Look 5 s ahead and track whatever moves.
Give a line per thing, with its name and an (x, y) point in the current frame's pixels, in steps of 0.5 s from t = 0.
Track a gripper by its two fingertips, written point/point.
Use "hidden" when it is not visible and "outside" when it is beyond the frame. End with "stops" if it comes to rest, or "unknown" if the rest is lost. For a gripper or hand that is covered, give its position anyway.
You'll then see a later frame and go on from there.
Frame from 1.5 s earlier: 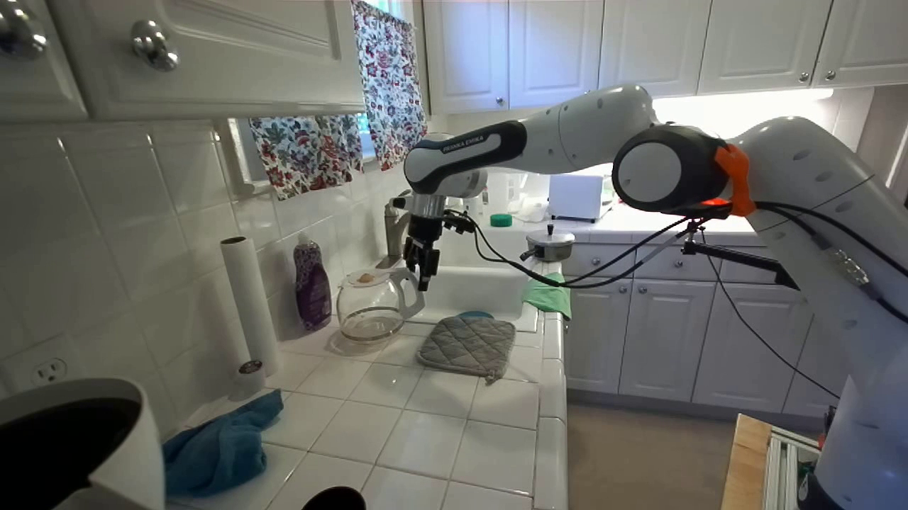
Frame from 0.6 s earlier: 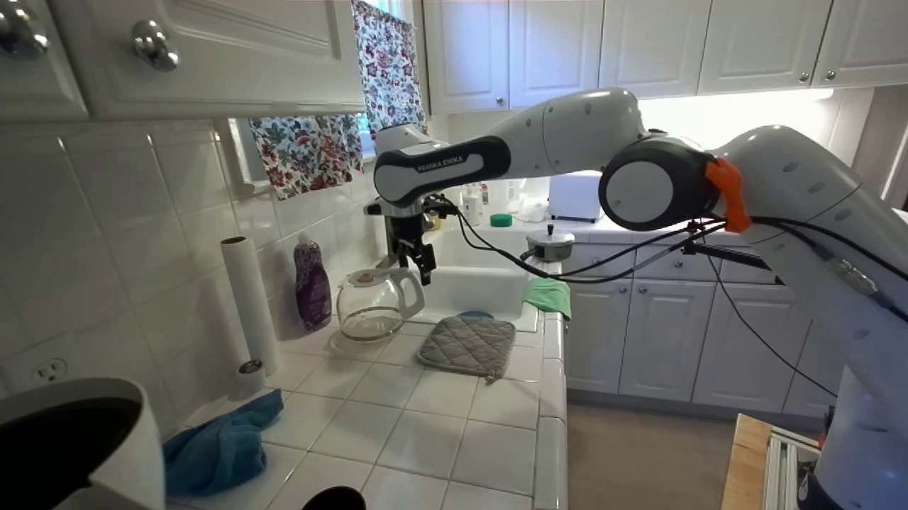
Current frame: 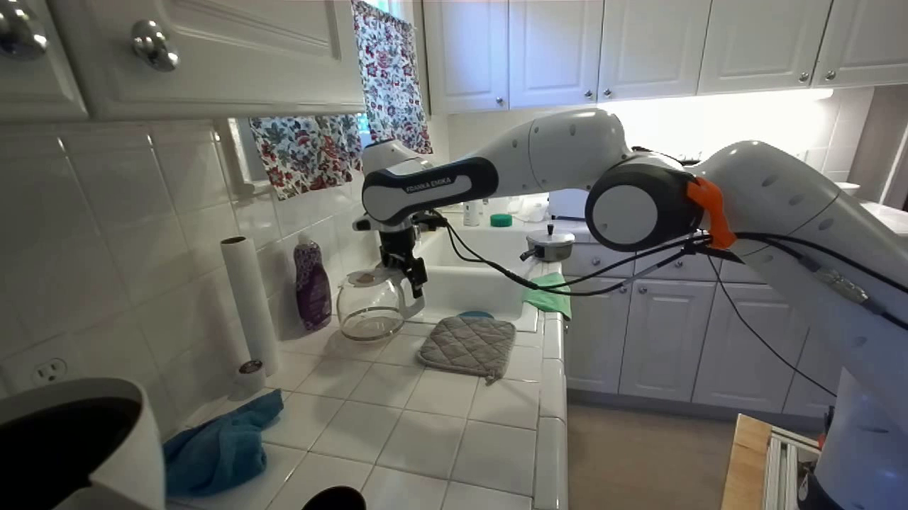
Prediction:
gripper: (399, 284)/(419, 296) (401, 282)/(411, 289) (405, 283)/(406, 284) (405, 283)/(405, 283) (400, 284)/(400, 284) (393, 281)/(393, 281) (389, 276)/(389, 276) (398, 276)/(398, 276) (412, 285)/(412, 285) (401, 296)/(401, 296) (396, 294)/(399, 297)

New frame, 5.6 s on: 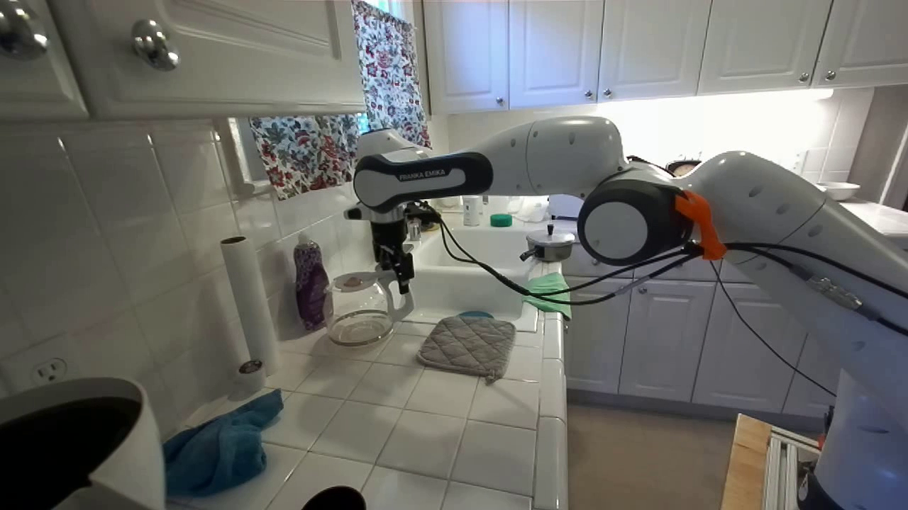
glass coffee carafe with white handle: (363, 309) (363, 309) (362, 309) (363, 308) (368, 306) (378, 301) (384, 297) (386, 297) (388, 298) (385, 303) (382, 305)
gripper: (391, 280)/(405, 292) (383, 271)/(401, 285) (383, 277)/(393, 285) (384, 278)/(390, 284) (388, 276)/(394, 281) (393, 263)/(400, 267) (394, 262)/(401, 267) (395, 263)/(402, 267) (404, 266)/(410, 271) (404, 276)/(411, 280) (399, 276)/(411, 284)

